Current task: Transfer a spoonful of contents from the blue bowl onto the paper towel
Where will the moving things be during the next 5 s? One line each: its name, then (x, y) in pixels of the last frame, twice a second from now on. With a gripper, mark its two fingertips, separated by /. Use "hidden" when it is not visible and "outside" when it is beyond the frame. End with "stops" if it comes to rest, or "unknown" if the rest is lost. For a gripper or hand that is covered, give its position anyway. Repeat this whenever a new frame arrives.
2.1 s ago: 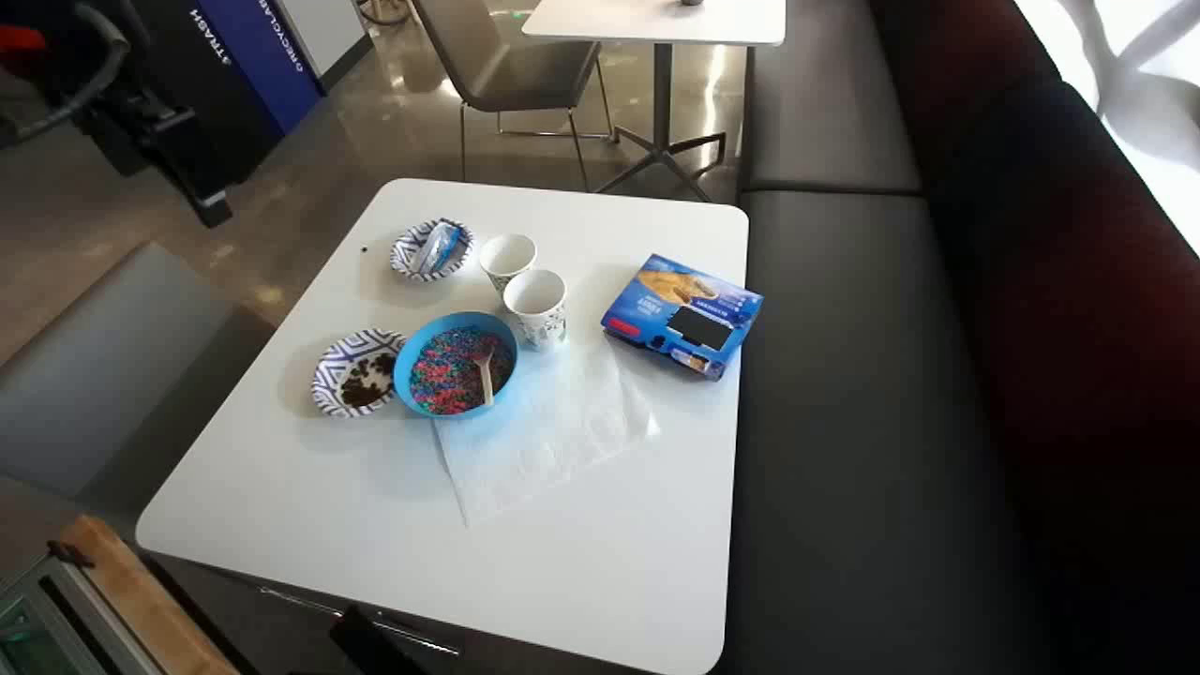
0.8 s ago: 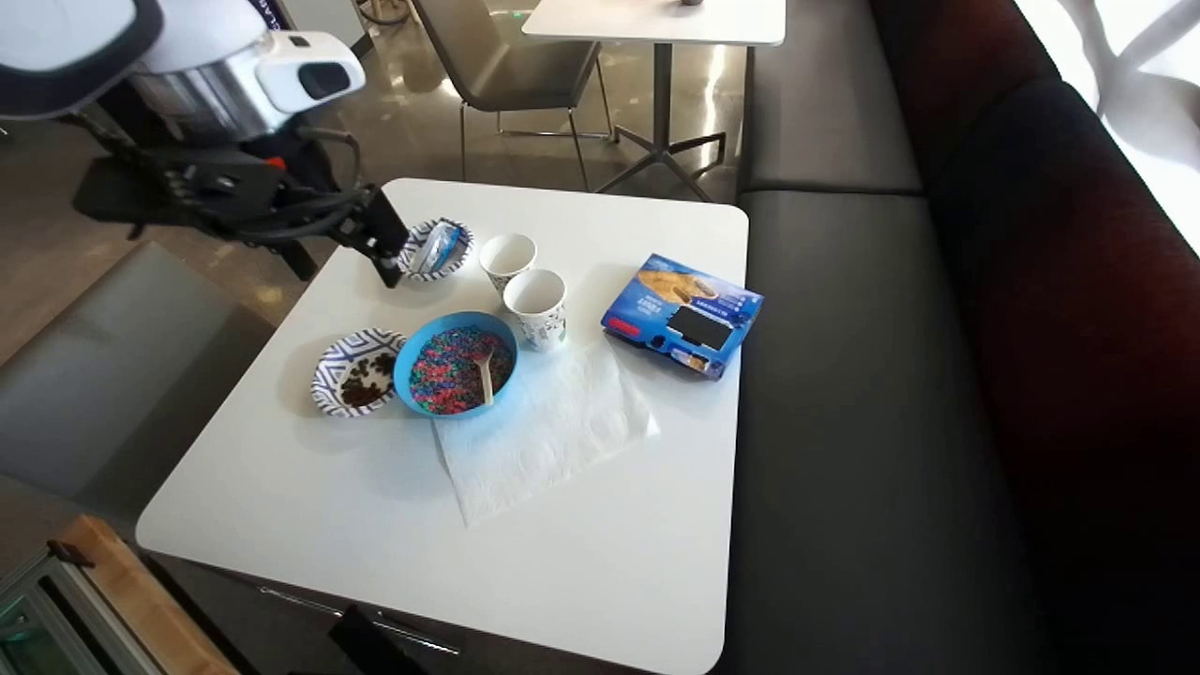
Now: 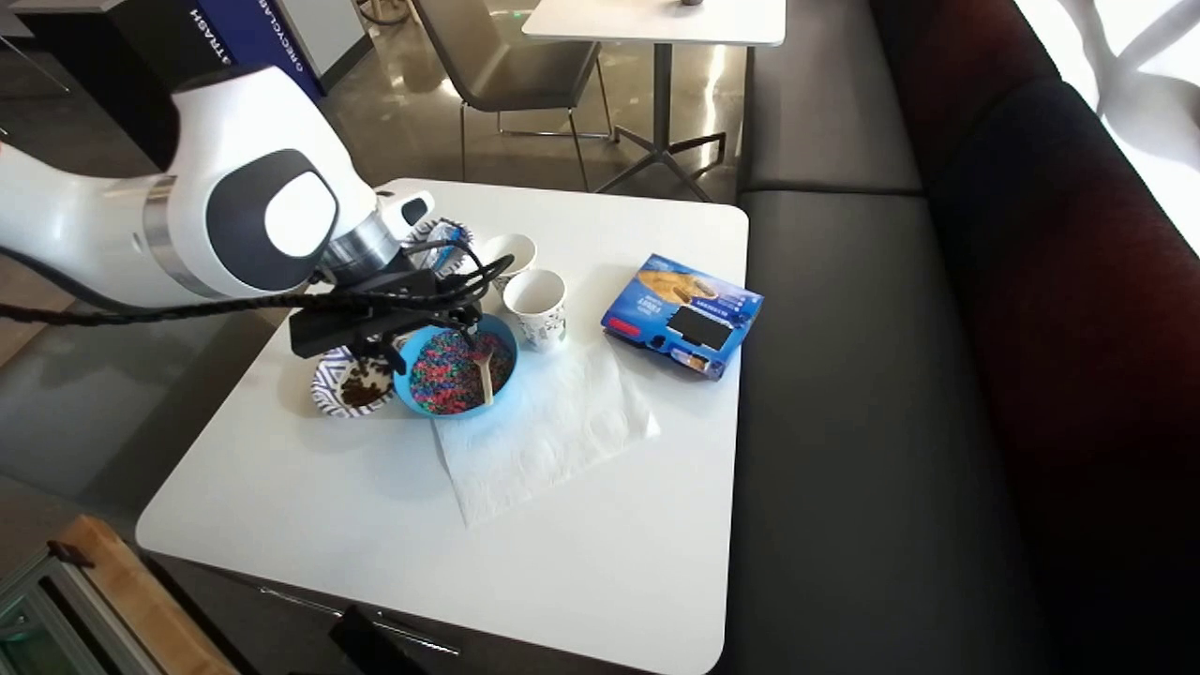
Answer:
gripper: (472, 343)/(407, 366) (485, 361)/(423, 384) (492, 359)/(430, 383) (496, 364)/(437, 391) (490, 371)/(457, 390) (489, 370)/(468, 385) (490, 376)/(481, 382) (486, 375)/(479, 380) (485, 372)/(477, 377) (477, 369)/(470, 374) (475, 364)/(468, 369)

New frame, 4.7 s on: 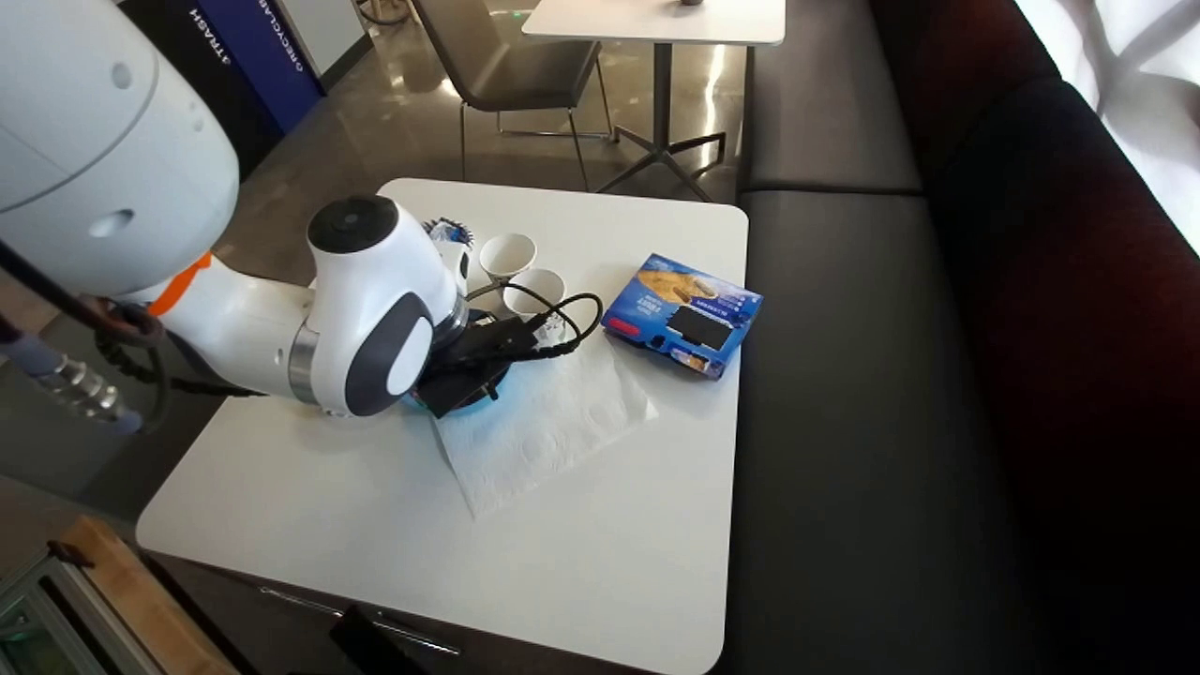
gripper: (476, 368)/(469, 373) (474, 359)/(467, 365) (472, 354)/(465, 359) (472, 363)/(465, 369) (473, 374)/(465, 381) (496, 394)/(487, 401) (533, 426)/(523, 432) (546, 461)/(535, 465) (535, 471)/(524, 475) (540, 464)/(529, 466) (541, 463)/(531, 465)

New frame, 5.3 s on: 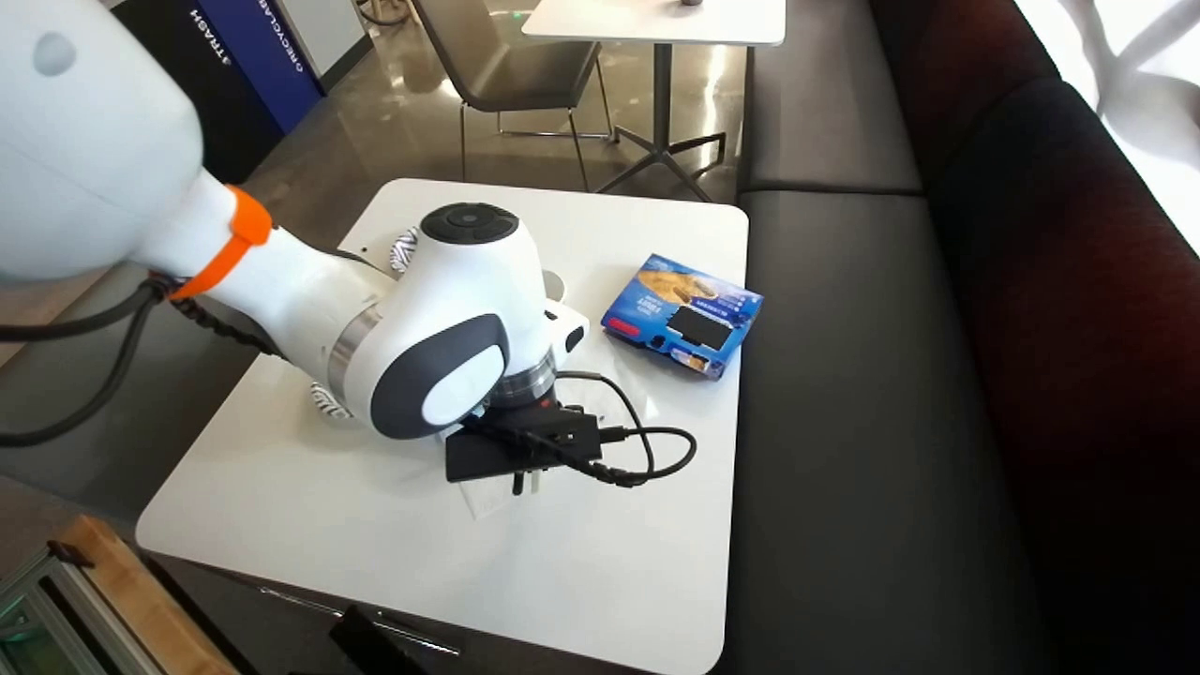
cream plastic spoon: (534, 446) (533, 441) (531, 436) (539, 428) (549, 419) (557, 410) (559, 399) (560, 393) (560, 387) (561, 384) hidden
gripper: (542, 464)/(532, 466) (538, 459)/(528, 460) (538, 458)/(528, 460) (542, 452)/(532, 454) (557, 438)/(547, 443) (569, 412)/(560, 418) (570, 396)/(562, 403) (580, 380)/(573, 388) (579, 372)/(572, 380) (573, 382)/(564, 388) (583, 384)/(573, 387)

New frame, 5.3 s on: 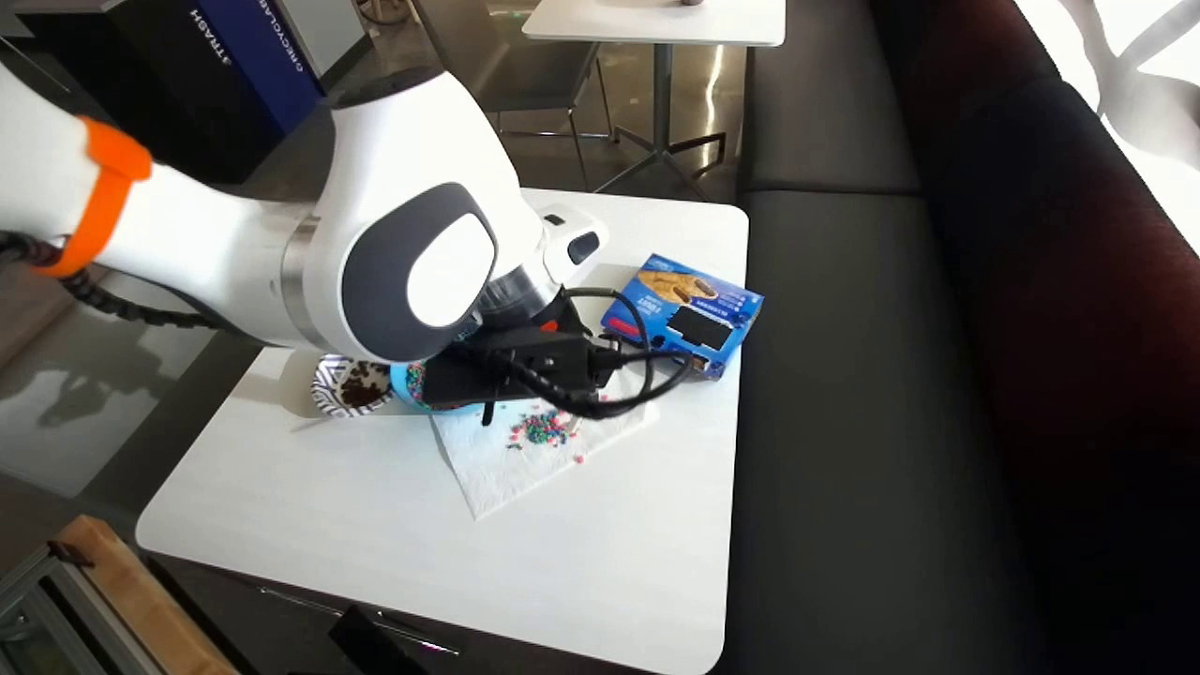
cream plastic spoon: hidden hidden hidden (570, 479) (571, 499) (577, 506) (580, 495) (579, 481) (578, 467) (577, 454) (575, 442)
gripper: (593, 402)/(582, 403) (611, 419)/(601, 419) (602, 436)/(591, 436) (585, 480)/(574, 479) (577, 513)/(566, 514) (585, 524)/(575, 526) (584, 514)/(574, 516) (586, 500)/(576, 502) (586, 483)/(576, 486) (584, 473)/(575, 475) (586, 468)/(577, 471)

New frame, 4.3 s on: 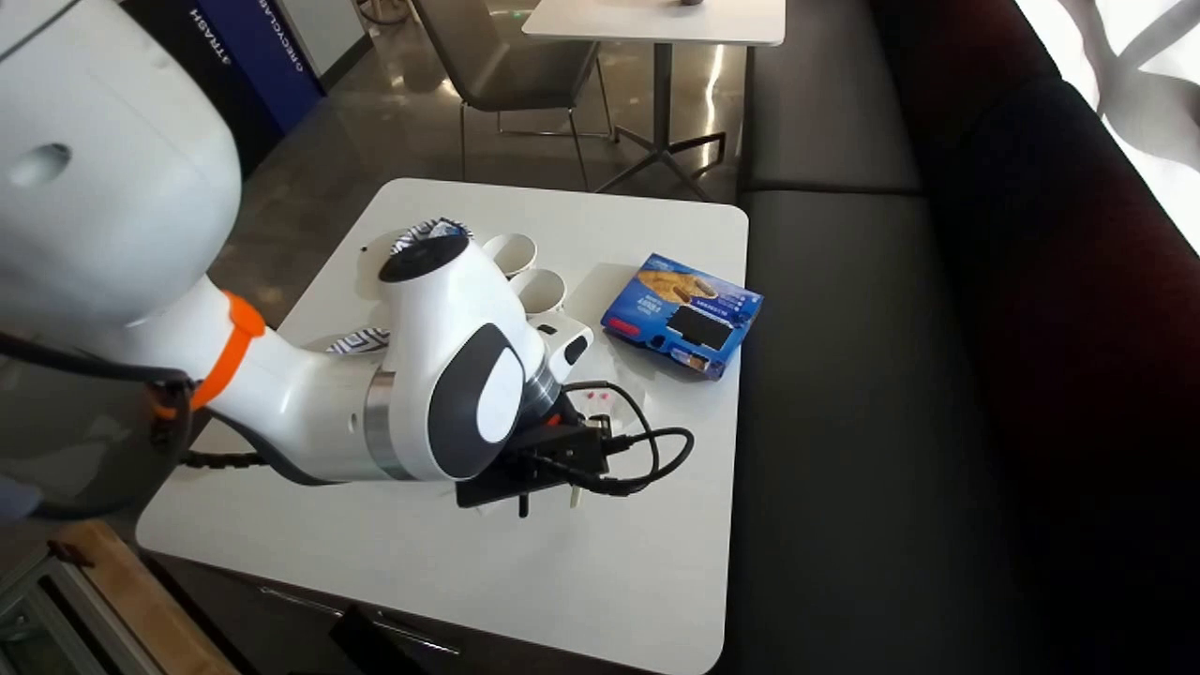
cream plastic spoon: (578, 458) (575, 446) (573, 435) (574, 422) (580, 407) (578, 386) (566, 366) (564, 370) (569, 387) (575, 404) (591, 418)
gripper: (584, 475)/(575, 477) (585, 472)/(576, 474) (584, 454)/(574, 456) (572, 441)/(563, 443) (584, 425)/(575, 428) (593, 387)/(586, 394) (570, 350)/(565, 360) (569, 380)/(565, 389) (579, 406)/(575, 416) (583, 397)/(580, 407) (600, 415)/(595, 424)

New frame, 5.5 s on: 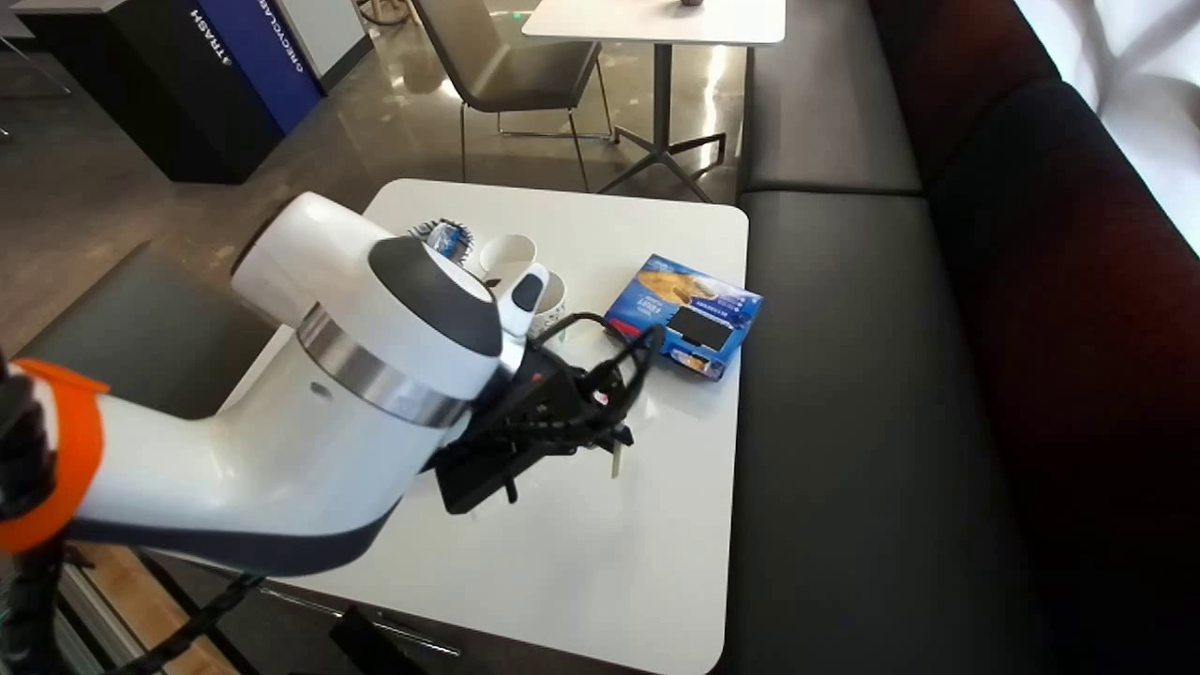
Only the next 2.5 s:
cream plastic spoon: (617, 429) (623, 466) (627, 495) (623, 502) stops
gripper: (625, 435)/(616, 442) (648, 489)/(637, 490) (628, 496)/(617, 493) (626, 497)/(616, 494) (619, 509)/(609, 506) (616, 508)/(581, 494)

